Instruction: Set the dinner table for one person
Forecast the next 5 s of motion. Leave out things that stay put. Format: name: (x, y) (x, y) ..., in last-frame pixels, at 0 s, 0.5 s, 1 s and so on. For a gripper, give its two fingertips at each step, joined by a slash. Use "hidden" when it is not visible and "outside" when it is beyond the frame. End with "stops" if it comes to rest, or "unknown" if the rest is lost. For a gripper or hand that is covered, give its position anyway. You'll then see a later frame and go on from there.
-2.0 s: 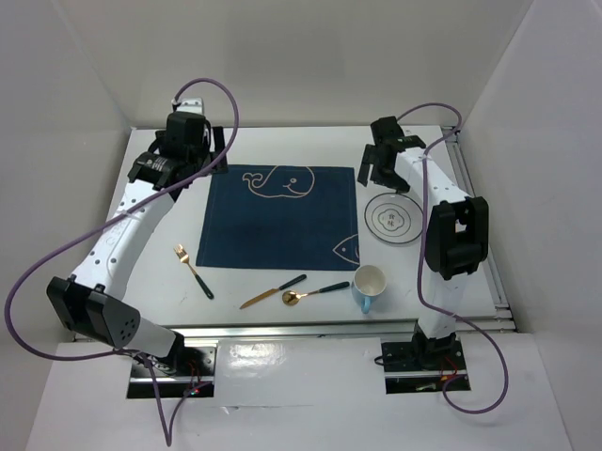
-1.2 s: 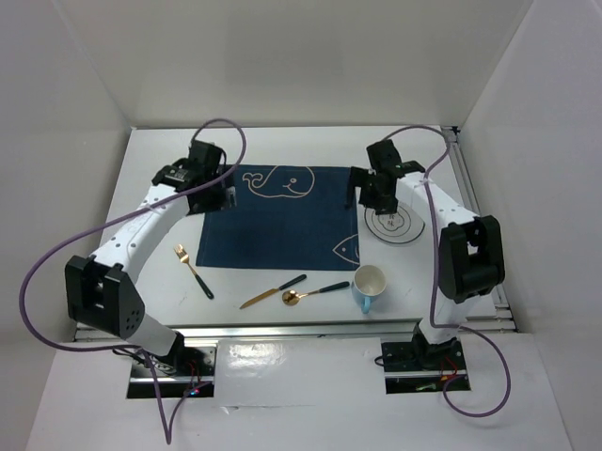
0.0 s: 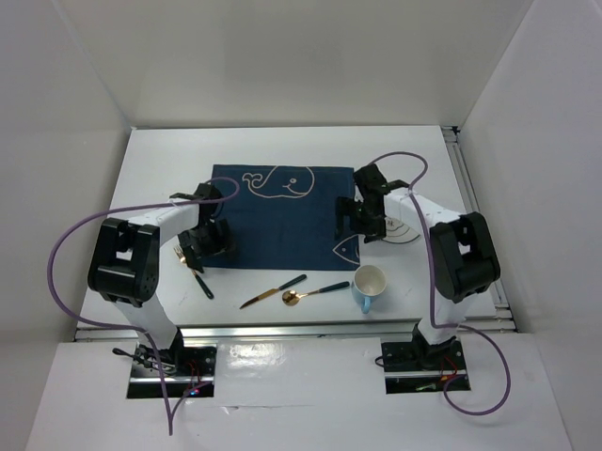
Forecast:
navy whale placemat: (279, 217) (280, 218) (281, 205) (294, 185) (295, 204) (291, 209) stops
robot's left gripper: (203, 270)/(230, 260) (219, 259)/(219, 259) (228, 233)/(228, 233) (237, 212)/(237, 212) (233, 243)/(233, 243) (216, 246)/(236, 239) (229, 230)/(229, 230) (226, 248)/(226, 248) (222, 252)/(223, 251) (210, 219)/(228, 213) (210, 221)/(236, 213)
robot's right gripper: (336, 239)/(364, 241) (338, 248)/(353, 249) (340, 223)/(340, 223) (357, 205)/(357, 205) (364, 229)/(364, 229) (358, 230)/(372, 233) (341, 224)/(341, 224) (338, 238)/(338, 238) (339, 236)/(339, 236) (400, 206)/(419, 224) (397, 233)/(410, 254)

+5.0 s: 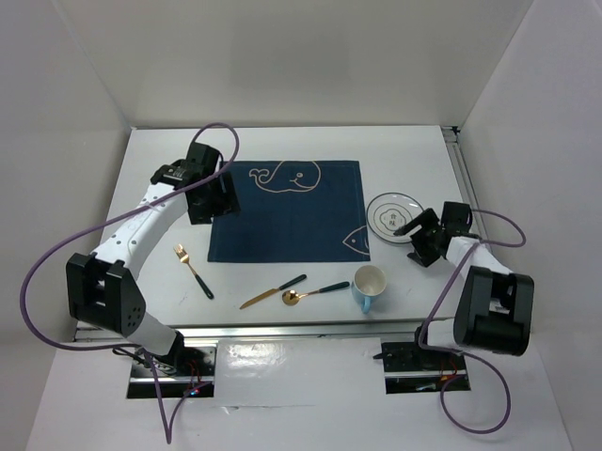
white patterned plate: (394, 218) (394, 214) (400, 190) (316, 182) (286, 207) stops
gold fork with dark handle: (194, 272) (194, 272) (194, 272) (194, 272) (194, 272) (194, 272) (193, 270) (190, 251) (223, 206) (236, 213) (240, 214)
robot's left gripper: (210, 221)/(236, 213) (210, 221)/(236, 213) (211, 216)/(236, 208) (201, 222)/(228, 210) (188, 247)/(214, 233) (190, 278)/(215, 261) (196, 295)/(214, 280) (196, 263)/(196, 263) (221, 224)/(221, 224) (232, 227)/(232, 227) (233, 230)/(239, 231)
robot's right gripper: (396, 233)/(409, 254) (402, 235)/(404, 240) (415, 212)/(415, 212) (336, 194)/(336, 194) (311, 213)/(312, 214) (310, 198)/(332, 210) (341, 185)/(367, 196) (360, 198)/(388, 209) (375, 219)/(405, 231) (373, 246)/(397, 261) (376, 263)/(399, 277)

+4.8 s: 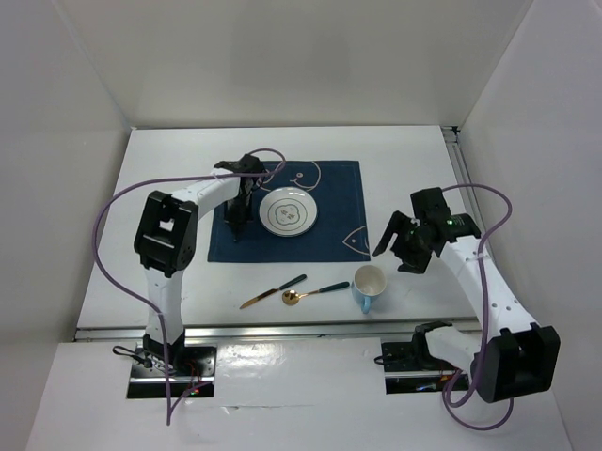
light blue mug: (369, 286) (369, 286) (364, 286) (369, 253) (345, 187) (336, 169) stops
robot's left gripper: (236, 230)/(236, 230) (223, 229)/(248, 229) (217, 193)/(245, 189) (219, 194)/(247, 190) (217, 211)/(245, 207) (225, 232)/(253, 230) (237, 257)/(266, 257) (215, 261)/(243, 255) (189, 222)/(217, 210) (182, 225)/(210, 214) (182, 228)/(209, 216)
robot's right gripper: (375, 253)/(399, 268) (376, 272)/(394, 283) (376, 282)/(383, 285) (388, 262)/(388, 262) (356, 181)/(356, 181) (350, 172)/(350, 172) (336, 160)/(360, 168) (333, 170)/(359, 172) (293, 271)/(311, 250) (283, 297)/(293, 270) (280, 286)/(283, 275)

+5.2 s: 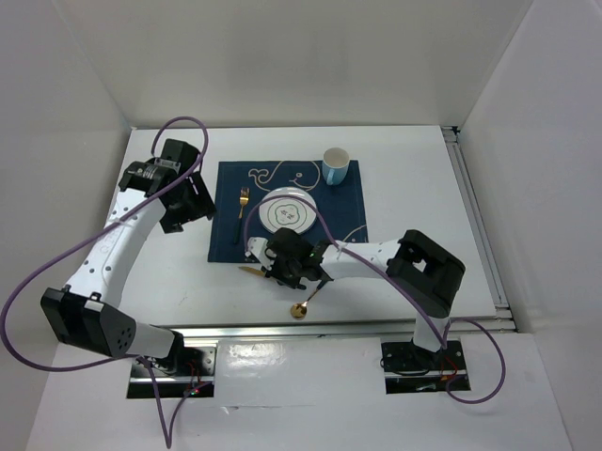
gold knife with dark handle: (273, 277) (278, 261) (310, 227) (336, 227) stops
gold spoon with dark handle: (313, 293) (313, 293) (313, 293) (313, 293) (313, 293) (313, 293) (313, 293) (308, 284) (307, 281) (308, 279) (311, 275)
robot's right gripper: (280, 280)/(280, 280) (281, 267)/(281, 265) (328, 229)/(330, 228) (336, 233)/(339, 234) (326, 227)/(341, 230) (330, 227)/(355, 229) (308, 303)/(330, 298) (272, 298)/(291, 292) (285, 274)/(306, 260) (318, 292)/(337, 284) (319, 293)/(319, 293)

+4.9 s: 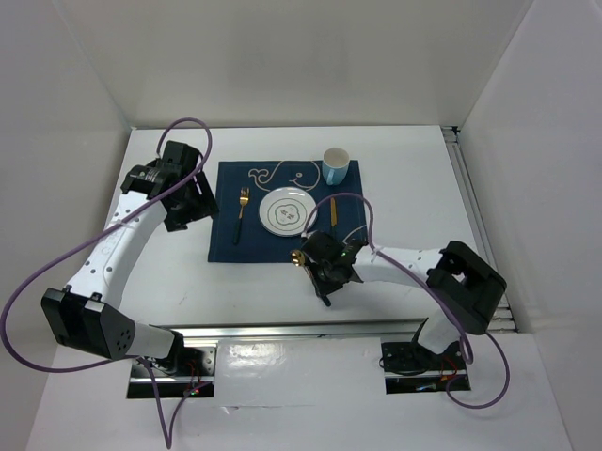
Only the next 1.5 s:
gold spoon with dark handle: (310, 277) (316, 266) (352, 223) (345, 218)
robot's right gripper: (319, 294)/(323, 292) (325, 287)/(329, 286) (353, 239)/(357, 239) (347, 231)/(351, 231)

